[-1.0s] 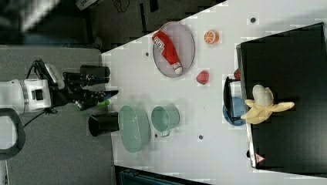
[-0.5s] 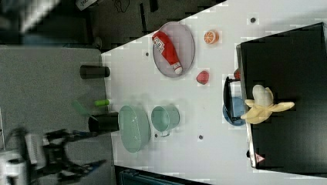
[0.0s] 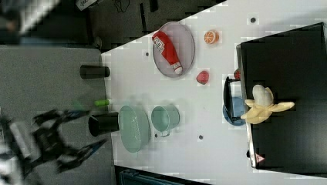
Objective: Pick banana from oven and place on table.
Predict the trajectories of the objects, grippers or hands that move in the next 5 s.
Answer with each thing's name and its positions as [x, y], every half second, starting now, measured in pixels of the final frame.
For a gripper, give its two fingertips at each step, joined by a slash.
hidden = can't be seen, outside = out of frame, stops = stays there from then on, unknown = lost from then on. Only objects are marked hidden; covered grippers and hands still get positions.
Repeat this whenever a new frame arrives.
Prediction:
black robot gripper: [90, 112]/[107, 140] [162, 117]/[176, 139] [234, 123]/[245, 137] [264, 119]/[271, 130] [265, 108]/[269, 118] [243, 107]/[247, 117] [214, 108]/[219, 117] [156, 103]/[161, 109] [113, 98]/[117, 104] [143, 99]/[150, 109] [174, 100]/[183, 115]

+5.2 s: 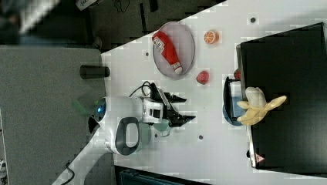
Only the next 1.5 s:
black robot gripper: [186, 100]/[196, 117] [143, 97]/[153, 119] [102, 95]/[113, 121] [91, 98]/[103, 124]

